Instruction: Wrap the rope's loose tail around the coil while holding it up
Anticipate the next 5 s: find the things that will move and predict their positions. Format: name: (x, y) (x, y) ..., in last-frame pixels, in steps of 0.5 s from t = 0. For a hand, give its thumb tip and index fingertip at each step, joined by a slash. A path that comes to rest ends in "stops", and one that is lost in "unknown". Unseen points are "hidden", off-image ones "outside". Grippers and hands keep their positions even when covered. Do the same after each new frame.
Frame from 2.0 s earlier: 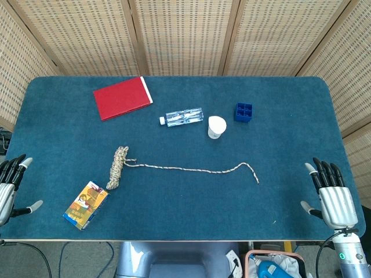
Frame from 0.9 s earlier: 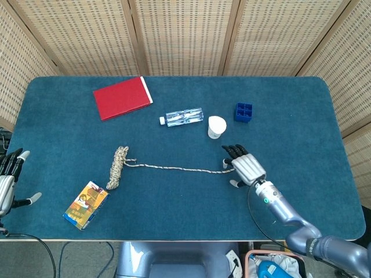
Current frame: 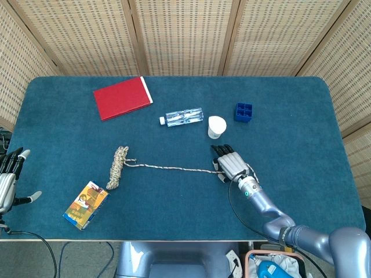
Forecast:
beige coiled rope: (143, 167) (143, 167) (144, 167) (146, 167) (146, 168) (146, 168) (146, 167) (148, 162) (153, 154) (159, 146) (165, 142)
left hand: (41, 192)/(30, 151) (41, 192)/(30, 150) (56, 182)/(62, 143) (83, 180)/(113, 159) (114, 172)/(139, 160) (128, 167)/(147, 159) (129, 164)/(142, 156) (125, 154)/(132, 146) (128, 143)/(139, 127) (135, 135)/(145, 116) (147, 134)/(153, 114)
right hand: (219, 174)/(216, 169) (219, 173)/(217, 170) (223, 172)/(221, 168) (227, 172)/(225, 168) (230, 170)/(228, 167) (230, 170)/(229, 166) (229, 171)/(227, 167) (227, 172)/(225, 168) (223, 177)/(222, 173) (214, 183)/(213, 179) (201, 183)/(199, 179)

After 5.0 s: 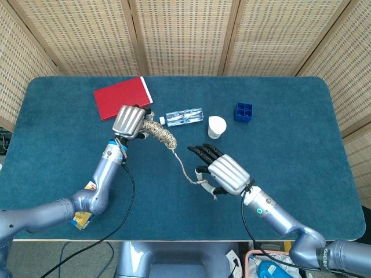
beige coiled rope: (165, 142) (173, 141) (177, 140) (183, 141) (180, 140) (179, 131) (185, 123) (190, 121) (190, 121) (190, 124) (191, 127)
left hand: (147, 134)/(153, 114) (159, 134)/(165, 115) (167, 140)/(173, 119) (168, 145)/(178, 127) (163, 147)/(172, 129) (162, 134)/(167, 116) (169, 124)/(172, 105) (176, 122)/(175, 103) (177, 122)/(176, 104) (181, 125)/(183, 106) (185, 126)/(187, 107)
right hand: (201, 183)/(199, 179) (184, 167)/(182, 163) (166, 140)/(163, 134) (193, 104)/(192, 99) (220, 103)/(220, 98) (229, 131)/(228, 126) (223, 149)/(222, 144) (218, 155)/(216, 149) (213, 152)/(211, 146) (199, 151)/(197, 146) (193, 151)/(190, 145)

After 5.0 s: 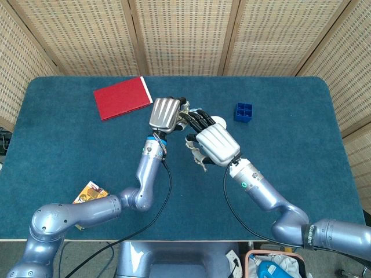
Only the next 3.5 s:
beige coiled rope: (191, 127) (194, 132) (196, 136) (201, 138) (198, 136) (200, 132) (194, 122) (175, 120)
left hand: (185, 126)/(187, 107) (184, 131)/(190, 114) (181, 135)/(188, 118) (183, 140)/(190, 123) (184, 138)/(189, 121) (189, 135)/(191, 118) (184, 128)/(184, 110) (164, 127)/(162, 108)
right hand: (193, 151)/(190, 145) (199, 134)/(196, 127) (213, 118)/(212, 113) (220, 113)/(219, 108) (222, 115)/(220, 103) (227, 119)/(223, 89) (256, 131)/(252, 96) (281, 165)/(276, 127)

